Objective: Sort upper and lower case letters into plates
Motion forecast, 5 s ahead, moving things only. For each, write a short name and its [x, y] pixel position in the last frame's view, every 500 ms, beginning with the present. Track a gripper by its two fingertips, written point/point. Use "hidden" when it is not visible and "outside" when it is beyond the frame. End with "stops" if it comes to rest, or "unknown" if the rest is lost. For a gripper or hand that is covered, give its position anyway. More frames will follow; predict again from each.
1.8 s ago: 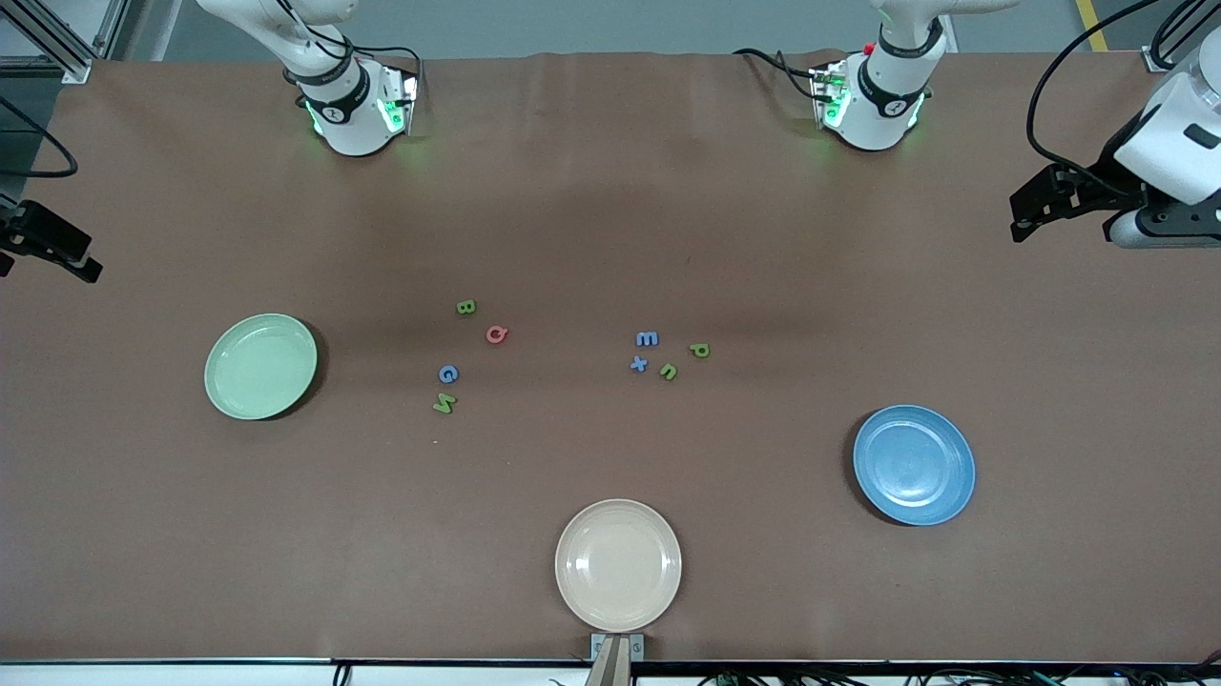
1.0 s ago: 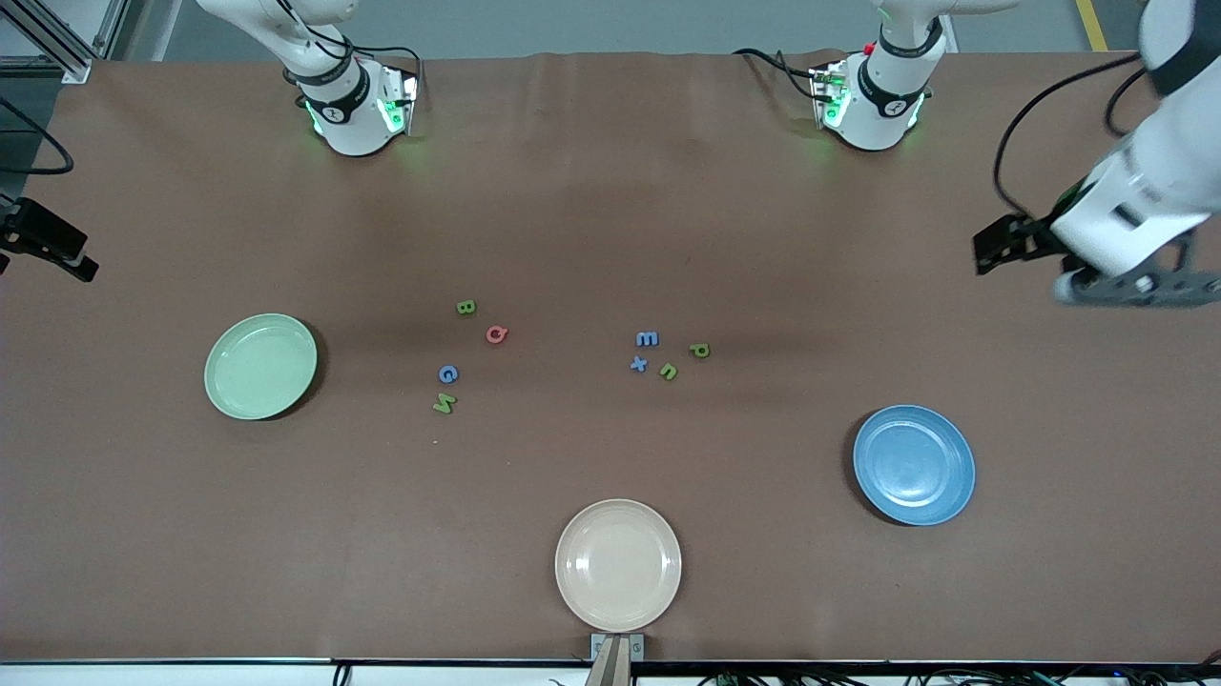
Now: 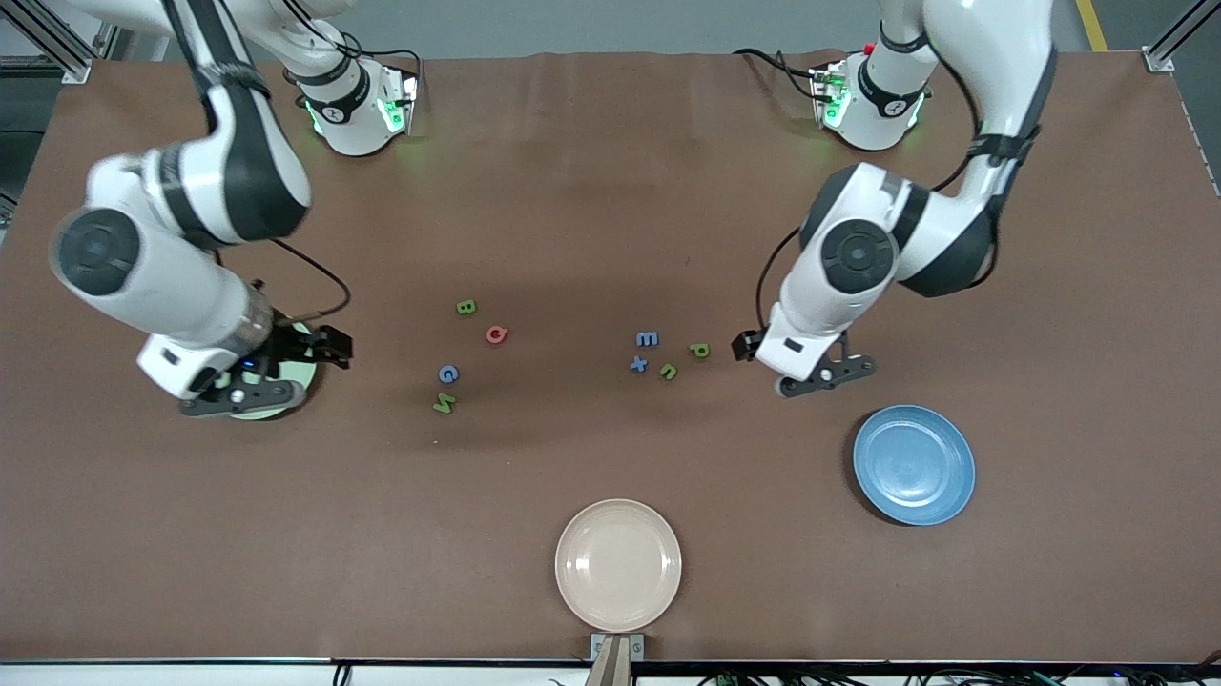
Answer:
robot's left gripper: [751, 356]/[806, 341] [679, 353]/[723, 329] [680, 355]/[714, 333] [688, 356]/[714, 338] [695, 354]/[707, 345] [729, 393]/[741, 383] [836, 435]/[850, 426] [917, 447]/[933, 440] [905, 461]/[939, 447] [791, 447]/[835, 424] [694, 406]/[731, 380]
robot's right gripper: [279, 371]/[342, 362] [352, 392]/[405, 382] [414, 395]/[464, 381] [411, 397]/[457, 406] [414, 400]/[455, 412] [422, 401]/[455, 410] [429, 401]/[454, 409] [434, 403]/[451, 407] [356, 388]/[375, 390] [248, 370]/[266, 369] [259, 355]/[276, 354]

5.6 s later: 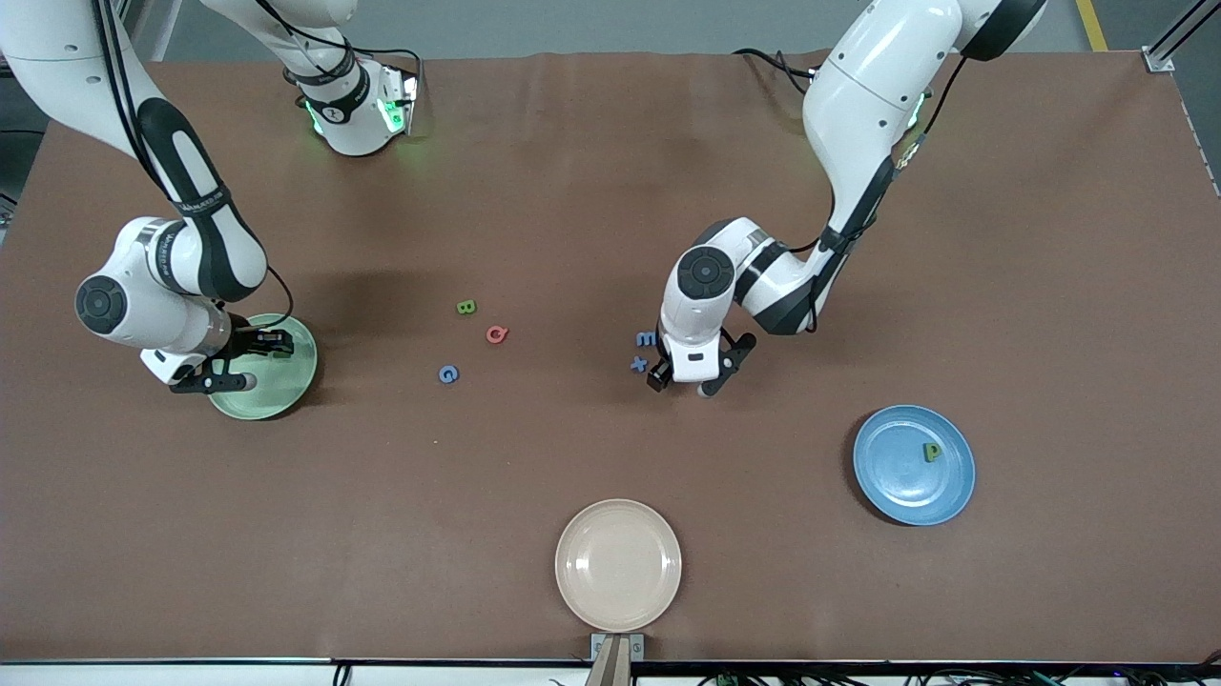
robot's left gripper: [662, 383]/[687, 353] [660, 380]/[676, 360] [679, 394]/[688, 384] [804, 443]/[814, 432] [899, 449]/[913, 440] [861, 453]/[900, 425] [727, 414]/[770, 385] [648, 372]/[690, 348] [635, 380]/[668, 354] [624, 377]/[650, 353] [629, 374]/[649, 354]
robot's right gripper: [266, 350]/[289, 348] [301, 344]/[352, 343] [400, 349]/[450, 355] [421, 368]/[468, 377] [430, 372]/[463, 378] [436, 374]/[459, 379] [439, 375]/[456, 379] [363, 364]/[383, 366] [245, 371]/[265, 370] [256, 379]/[274, 378] [265, 386]/[284, 384]

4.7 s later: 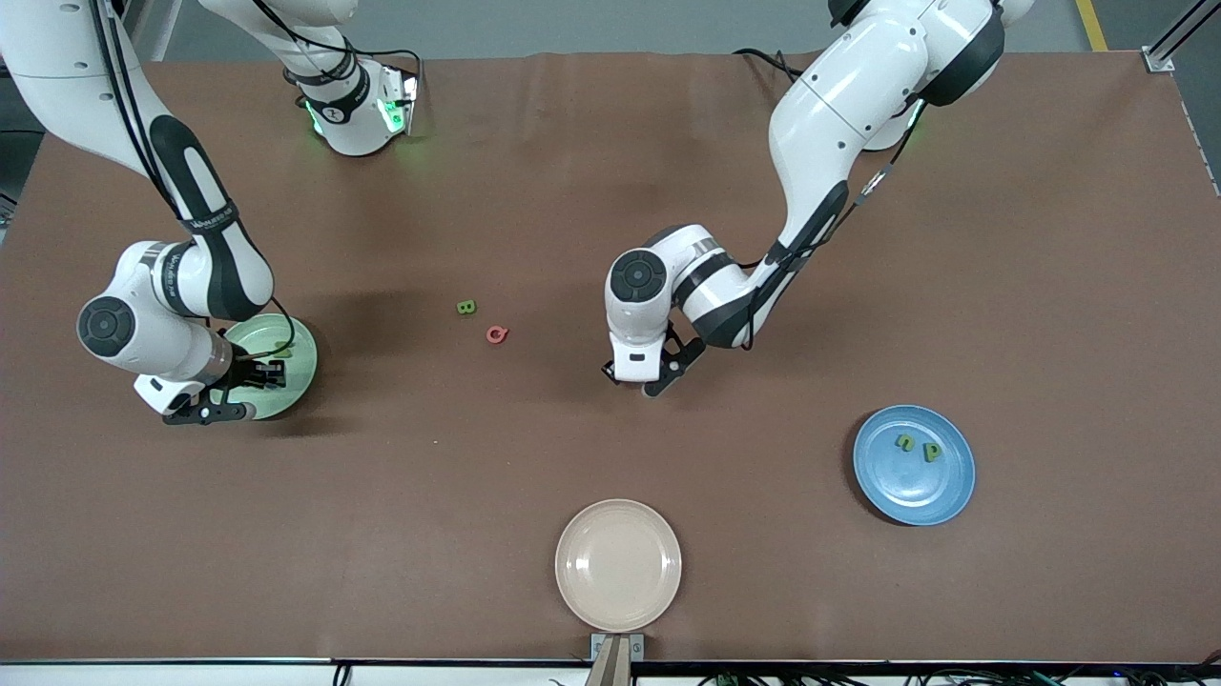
robot's left gripper: [624, 376]/[649, 353] [631, 372]/[647, 356] [639, 379]/[649, 369] [743, 439]/[754, 427] [872, 451]/[885, 442] [882, 460]/[906, 445] [756, 420]/[798, 391] [662, 361]/[693, 328] [650, 353]/[668, 316] [644, 351]/[657, 317] [644, 348]/[654, 322]
robot's right gripper: [262, 384]/[280, 382] [264, 384]/[289, 381] [295, 352]/[345, 354] [433, 315]/[476, 337] [476, 314]/[495, 357] [487, 314]/[502, 356] [494, 320]/[504, 348] [497, 322]/[504, 341] [495, 322]/[501, 340] [429, 325]/[439, 344] [254, 349]/[271, 362]

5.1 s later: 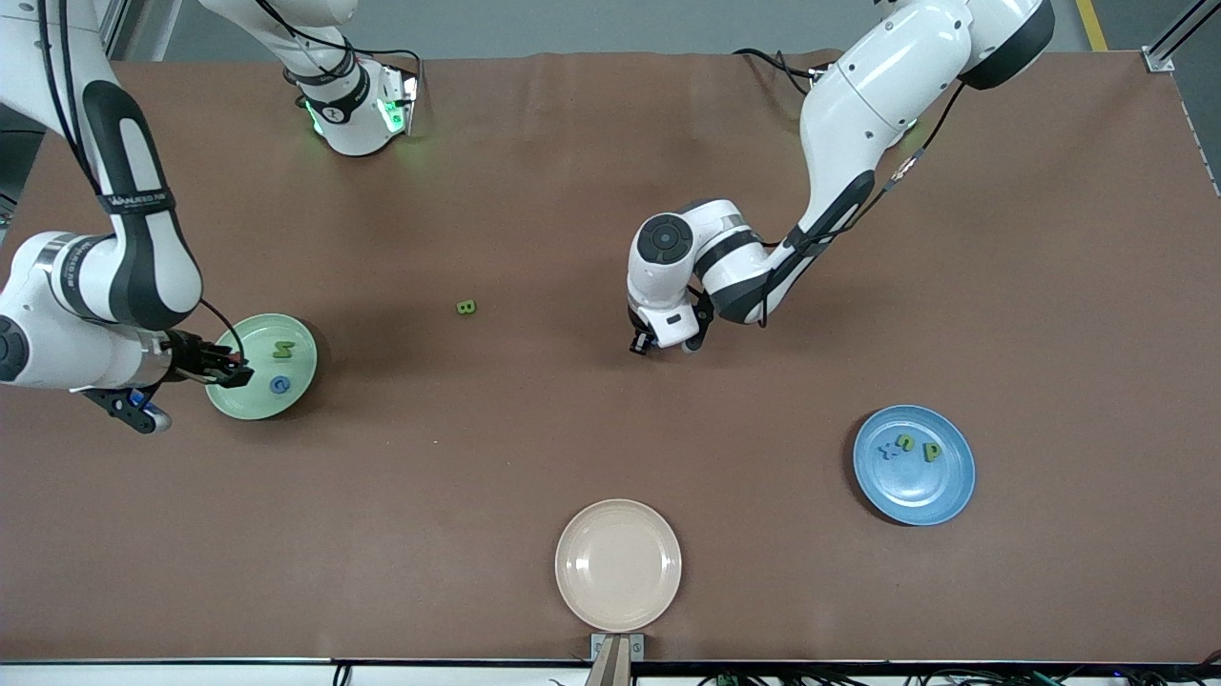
green letter B: [465, 307] [465, 307] [465, 307] [465, 307] [465, 307] [465, 307] hidden hidden hidden hidden [431, 314]
blue letter m: hidden [670, 389] hidden hidden hidden hidden [904, 471] stops
robot's left gripper: [642, 347]/[651, 324] [646, 362]/[651, 350] [717, 429]/[725, 418] [844, 469]/[855, 459] [906, 471]/[926, 457] [900, 491]/[947, 462] [961, 461]/[1023, 436] [1008, 396]/[1087, 379] [1016, 339]/[1099, 330] [1030, 273]/[1112, 270] [1017, 223]/[1097, 224]
robot's right gripper: [230, 353]/[248, 365] [241, 353]/[259, 360] [241, 349]/[271, 359] [290, 313]/[343, 314] [414, 286]/[465, 271] [444, 291]/[492, 277] [446, 298]/[492, 290] [446, 302]/[482, 297] [449, 306]/[482, 302] [459, 307]/[476, 304] [418, 316]/[437, 313]

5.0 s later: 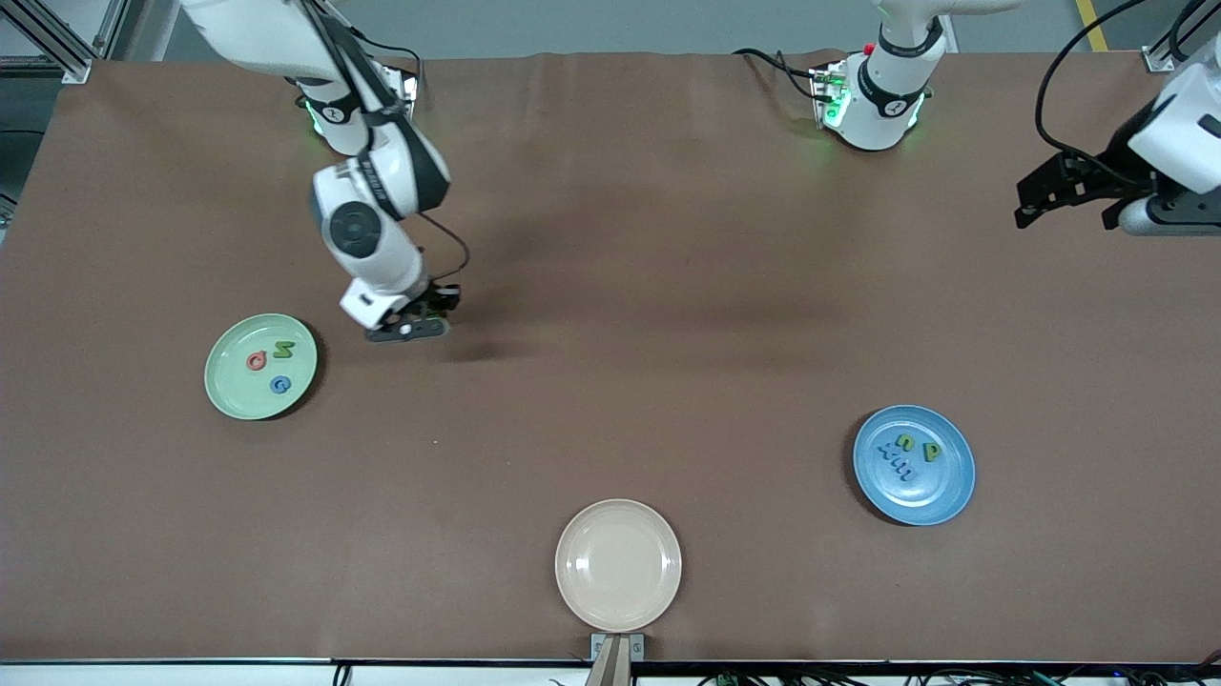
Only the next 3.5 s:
green letter B: [431, 314] hidden [280, 362] stops
robot's left gripper: [1017, 223]/[1097, 224] [997, 215]/[1077, 218] [996, 214]/[1076, 216] [996, 213]/[1077, 214] [996, 212]/[1076, 213] [995, 212]/[1076, 214] [994, 212]/[1074, 214] [1003, 215]/[1086, 215]
robot's right gripper: [418, 316]/[437, 313] [261, 345]/[281, 340] [267, 363]/[285, 358] [267, 368]/[294, 361] [216, 331]/[270, 326] [157, 248]/[221, 250] [32, 210]/[115, 215] [20, 214]/[104, 221]

